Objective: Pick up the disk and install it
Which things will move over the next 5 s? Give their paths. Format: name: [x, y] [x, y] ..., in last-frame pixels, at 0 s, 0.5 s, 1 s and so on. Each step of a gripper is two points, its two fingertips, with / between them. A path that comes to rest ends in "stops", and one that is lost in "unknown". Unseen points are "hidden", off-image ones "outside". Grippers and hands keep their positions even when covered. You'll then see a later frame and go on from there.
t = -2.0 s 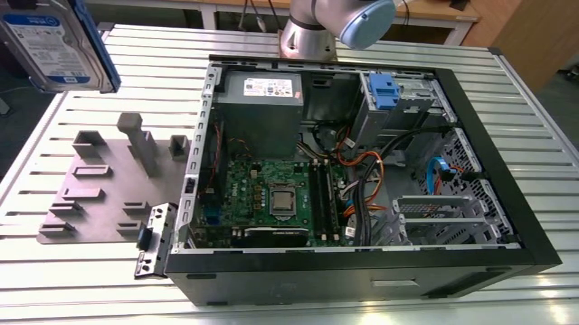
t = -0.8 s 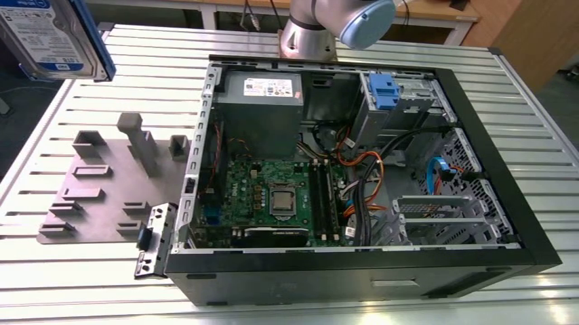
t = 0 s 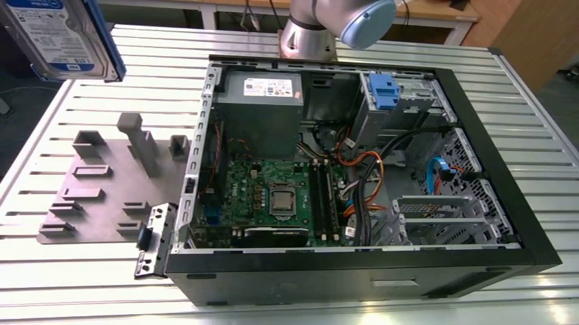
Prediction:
hard drive in blue caddy: [51, 24] [65, 25] [80, 26] [94, 27] [110, 27] [127, 28] [145, 30] [164, 31] [181, 32] [198, 33] [215, 34]
gripper: outside outside outside outside/[83, 0] outside/[101, 1] outside/[120, 2] outside/[139, 3] outside/[159, 4] outside/[179, 5] outside/[198, 6] outside/[217, 7]

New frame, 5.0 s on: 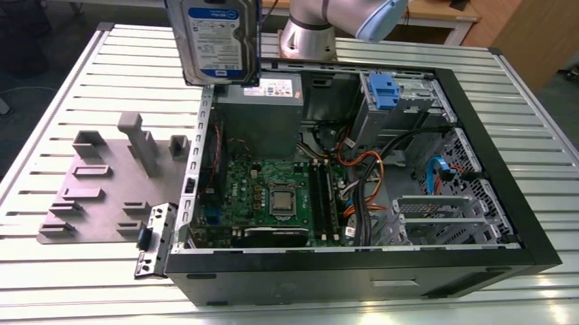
hard drive in blue caddy: [215, 34] [232, 35] [249, 36] [266, 37] [279, 38] [292, 38] [305, 39] [316, 40] [326, 41] [337, 42] [346, 43]
gripper: outside/[217, 7] outside/[236, 8] outside/[253, 9] outside/[269, 9] outside/[283, 10] [297, 0]/[298, 11] [311, 1]/[313, 12] [324, 2]/[327, 12] [337, 2]/[340, 13] [348, 3]/[352, 13] [352, 3]/[356, 14]

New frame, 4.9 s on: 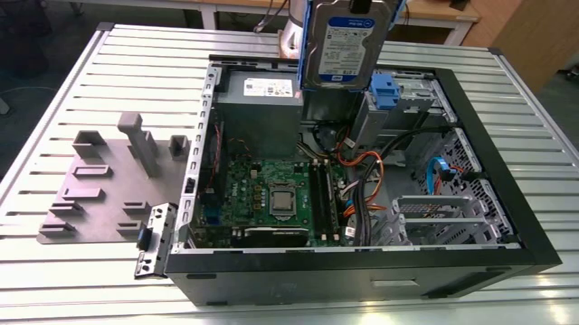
hard drive in blue caddy: [346, 42] [346, 43] [347, 44] [347, 45] [348, 47] [349, 49] [349, 51] [350, 53] [350, 55] stops
gripper: [352, 3]/[356, 14] [352, 3]/[356, 14] [353, 4]/[356, 15] [353, 6]/[357, 16] [354, 7]/[358, 18] [354, 9]/[358, 20] [355, 11]/[359, 22] [356, 13]/[360, 24] [357, 15]/[361, 27] stops

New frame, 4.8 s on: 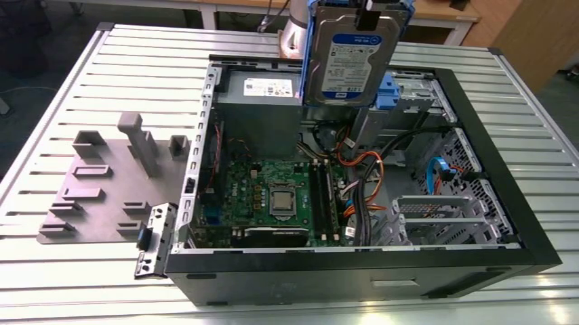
hard drive in blue caddy: [351, 59] [352, 60] [352, 62] [353, 64] [354, 66] [354, 68] [355, 70] [355, 72] [356, 75] [357, 77] [358, 80]
gripper: [358, 18]/[362, 30] [358, 20]/[363, 32] [359, 22]/[363, 34] [359, 23]/[364, 36] [360, 25]/[364, 37] [360, 27]/[365, 39] [361, 29]/[366, 41] [362, 31]/[367, 44] [363, 34]/[367, 47] [364, 36]/[368, 50] [364, 39]/[369, 53]

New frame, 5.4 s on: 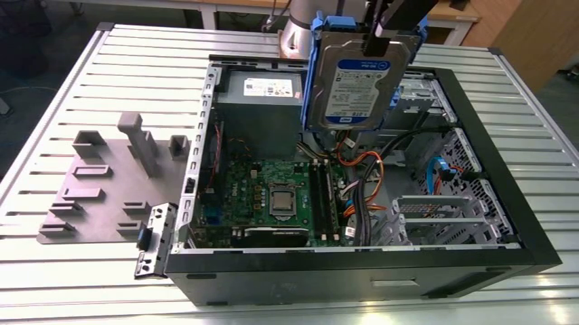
hard drive in blue caddy: [358, 82] [359, 85] [360, 88] [360, 92] [361, 95] [362, 99] [363, 102] [364, 105] [364, 110] [365, 116] [365, 118]
gripper: [365, 41]/[370, 55] [366, 44]/[371, 58] [367, 47]/[372, 61] [368, 50]/[373, 65] [369, 53]/[374, 68] [370, 57]/[375, 72] [371, 60]/[377, 76] [372, 64]/[378, 80] [373, 68]/[379, 85] [373, 75]/[378, 91] [372, 78]/[378, 95]

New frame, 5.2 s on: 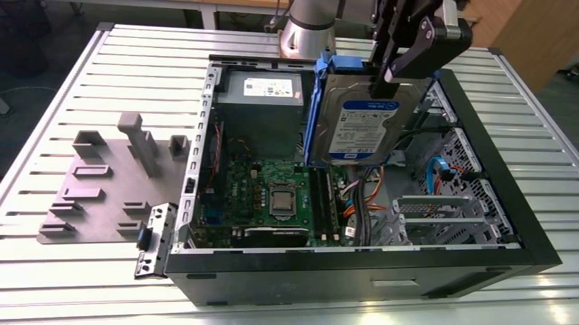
hard drive in blue caddy: [365, 119] [370, 120] [374, 123] [377, 127] [381, 132] [384, 136] [387, 147] [389, 155] [390, 157] [394, 157] [397, 157]
gripper: [373, 79]/[379, 96] [377, 81]/[383, 97] [384, 82]/[390, 99] [388, 84]/[394, 101] [390, 89]/[397, 106] [393, 97]/[400, 115] [396, 107]/[403, 126] [399, 116]/[407, 135] [400, 116]/[408, 136] [407, 116]/[415, 136] [408, 115]/[416, 135]

